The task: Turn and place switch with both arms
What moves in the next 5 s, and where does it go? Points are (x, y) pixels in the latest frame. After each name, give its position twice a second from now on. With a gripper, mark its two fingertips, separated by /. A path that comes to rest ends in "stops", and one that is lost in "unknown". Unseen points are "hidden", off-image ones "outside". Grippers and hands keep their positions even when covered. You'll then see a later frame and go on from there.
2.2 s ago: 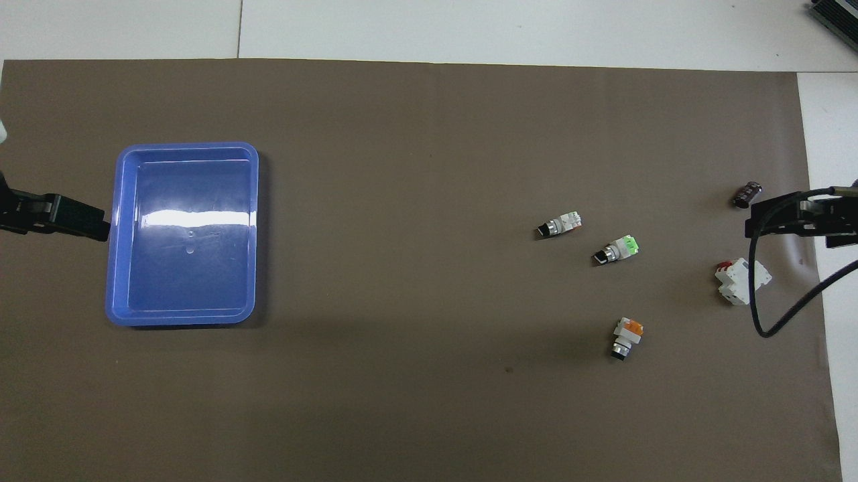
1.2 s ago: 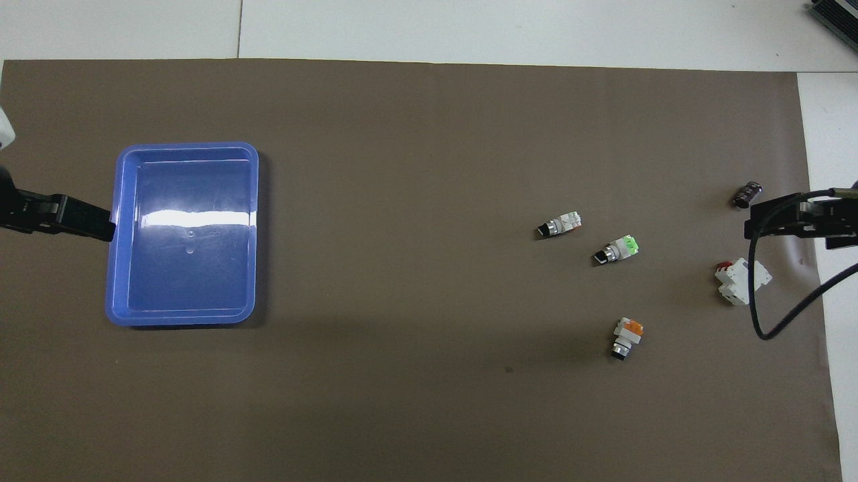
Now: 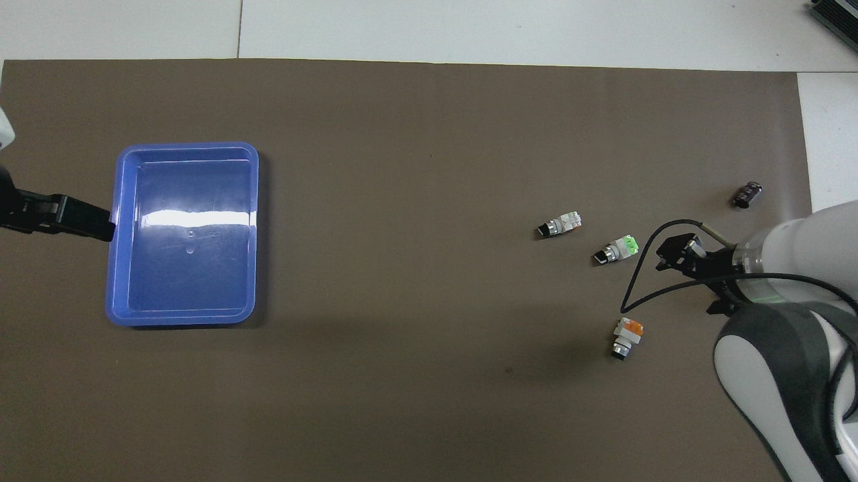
white and orange rotary switch: (627, 337) (627, 337) (627, 337) (625, 341) (622, 324) (594, 279) (531, 265) (465, 265) (409, 272) stops
robot's left gripper: (99, 232)/(22, 225) (100, 234)/(24, 227) (101, 234)/(24, 227) (101, 236)/(25, 228) (103, 237)/(27, 230) (120, 242)/(45, 235) (188, 239)/(120, 251) (274, 244)/(225, 287) (341, 241)/(308, 287) (359, 239)/(341, 269) (379, 255)/(365, 278)
robot's right gripper: (707, 305)/(659, 266) (657, 341)/(621, 303) (648, 354)/(615, 317) (640, 355)/(614, 323) (623, 332)/(611, 313) (596, 291)/(587, 268) (522, 274)/(517, 247) (462, 283)/(460, 254) (402, 295)/(402, 265) stops

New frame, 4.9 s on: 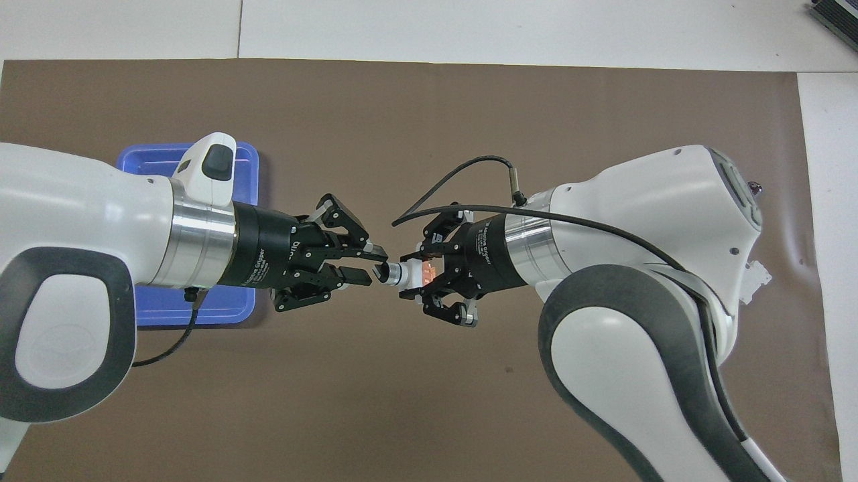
white and orange rotary switch: (406, 273) (406, 273) (406, 273) (407, 273) (408, 275) (406, 280) (403, 286) (401, 287) (398, 287) (388, 288) (350, 279)
robot's left gripper: (379, 254)/(364, 277) (379, 262)/(369, 277) (377, 264)/(370, 274) (381, 267)/(376, 272) (381, 270)/(376, 271) (380, 279)/(376, 276) (376, 288)/(372, 283) (373, 287)/(370, 282) (373, 287)/(369, 282) (366, 290)/(363, 284) (331, 280)/(327, 274)
robot's right gripper: (403, 294)/(403, 264) (403, 293)/(403, 264) (403, 293)/(403, 264) (405, 294)/(405, 264) (404, 295)/(404, 265) (403, 301)/(403, 271) (400, 308)/(399, 277) (398, 307)/(397, 277) (397, 307)/(397, 276) (418, 319)/(414, 255) (504, 316)/(481, 247)

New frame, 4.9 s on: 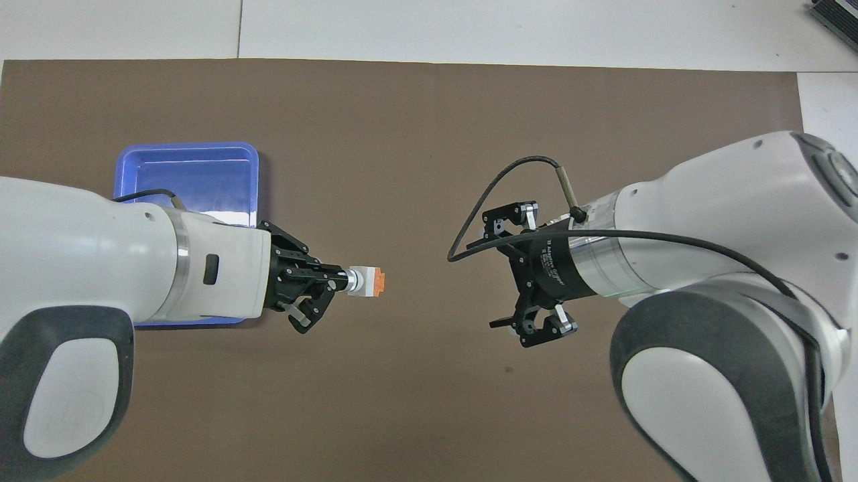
white and orange rotary switch: (359, 281) (285, 266) (210, 251) (208, 253) (213, 257) (213, 264) stops
robot's left gripper: (338, 282)/(334, 276) (276, 270)/(272, 264) (187, 252)/(182, 247) (188, 252)/(184, 248) (193, 255)/(189, 252) (188, 264)/(182, 259) (189, 271)/(154, 247) (164, 264)/(103, 247) (116, 231)/(41, 220) (95, 233)/(14, 227) (85, 251)/(2, 247)
robot's right gripper: (490, 320)/(470, 250) (621, 274)/(580, 220) (752, 239)/(692, 211) (832, 237)/(757, 220) (819, 242)/(744, 226) stops

